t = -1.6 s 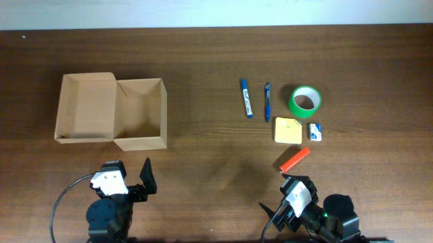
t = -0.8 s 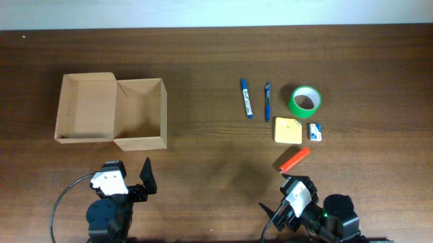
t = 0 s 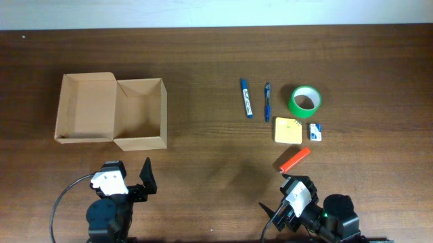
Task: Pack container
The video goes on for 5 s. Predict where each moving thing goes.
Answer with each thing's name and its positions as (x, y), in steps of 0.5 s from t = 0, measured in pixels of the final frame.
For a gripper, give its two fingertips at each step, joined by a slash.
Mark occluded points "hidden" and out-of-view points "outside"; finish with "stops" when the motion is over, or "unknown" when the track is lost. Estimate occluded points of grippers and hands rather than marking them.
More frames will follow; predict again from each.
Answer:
open cardboard box: (112, 111) (112, 111) (112, 111) (112, 111) (112, 111) (112, 111) (112, 111) (112, 111) (113, 110) (134, 104) (177, 99)
robot's left gripper: (114, 164)/(148, 160) (115, 164)/(149, 160) (131, 160)/(161, 160) (131, 143)/(159, 143) (132, 120)/(161, 114) (143, 104)/(178, 103) (149, 110)/(182, 108) (153, 119)/(184, 117) (166, 121)/(169, 121) (174, 122)/(174, 122) (208, 137)/(208, 137)

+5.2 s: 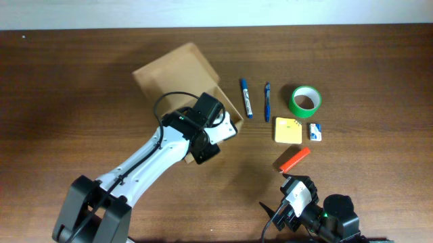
open cardboard box: (189, 102) (197, 103) (204, 104) (211, 105) (207, 109) stops
robot's left gripper: (208, 148)/(208, 148) (218, 158)/(218, 158) (214, 157)/(214, 157) (205, 154)/(205, 154) (197, 157)/(197, 157) (196, 151)/(196, 162) (195, 137)/(199, 157) (179, 135)/(198, 163) (168, 153)/(199, 175) (157, 173)/(190, 196) (155, 174)/(189, 197)

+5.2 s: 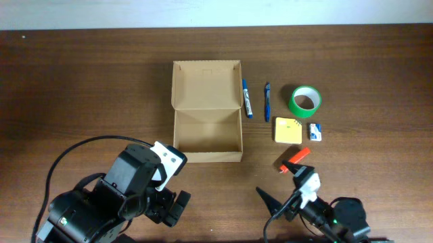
robot's right gripper: (258, 189)/(282, 164) (263, 179)/(286, 161) (265, 154)/(293, 144) (255, 130)/(285, 120) (255, 133)/(285, 121) (263, 123)/(297, 115) (284, 103)/(317, 101) (279, 96)/(309, 94) (277, 103)/(302, 101) (292, 104)/(294, 103) (297, 96)/(298, 96)

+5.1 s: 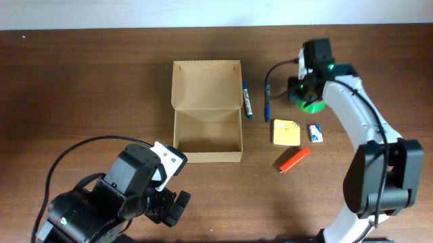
green tape roll: (311, 98) (299, 82) (259, 89) (219, 111) (208, 124) (199, 135) (194, 140) hidden hidden (192, 143) (192, 143)
robot's right gripper: (299, 92)/(299, 92) (290, 61)/(290, 61) (229, 86)/(229, 86) (199, 112)/(199, 112) (186, 120)/(186, 120) (184, 136)/(185, 136) (181, 140)/(181, 140) (175, 144)/(185, 139) (184, 137)/(195, 132) (231, 110)/(246, 108) (277, 100)/(307, 102)

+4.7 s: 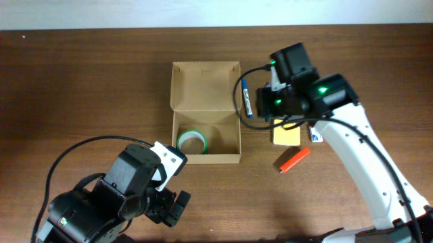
yellow sticky note pad: (286, 132) (286, 132) (286, 132) (286, 132) (286, 132) (286, 132) (286, 132) (286, 132) (287, 133) (286, 116) (251, 108)
robot's right gripper: (259, 104)/(280, 103) (281, 104)/(310, 106) (276, 119)/(305, 120) (272, 133)/(302, 136) (271, 129)/(301, 134) (273, 130)/(302, 136) (273, 134)/(301, 139) (274, 137)/(298, 141) (276, 136)/(298, 139) (277, 117)/(301, 120) (242, 106)/(268, 104)

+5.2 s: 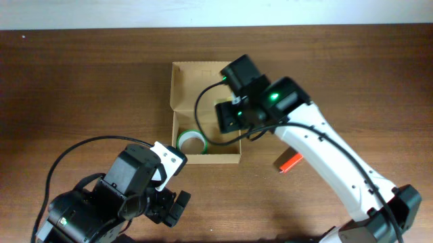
yellow sticky note pad: (229, 110) (221, 127) hidden hidden (222, 145) stops
robot's right gripper: (221, 121)/(246, 116) (206, 136)/(231, 132) (210, 143)/(234, 142) (208, 143)/(236, 142) (205, 138)/(234, 137) (234, 127)/(267, 130) (244, 131)/(279, 136) (272, 123)/(308, 134) (279, 148)/(310, 163) (277, 158)/(304, 174) (278, 156)/(298, 170)

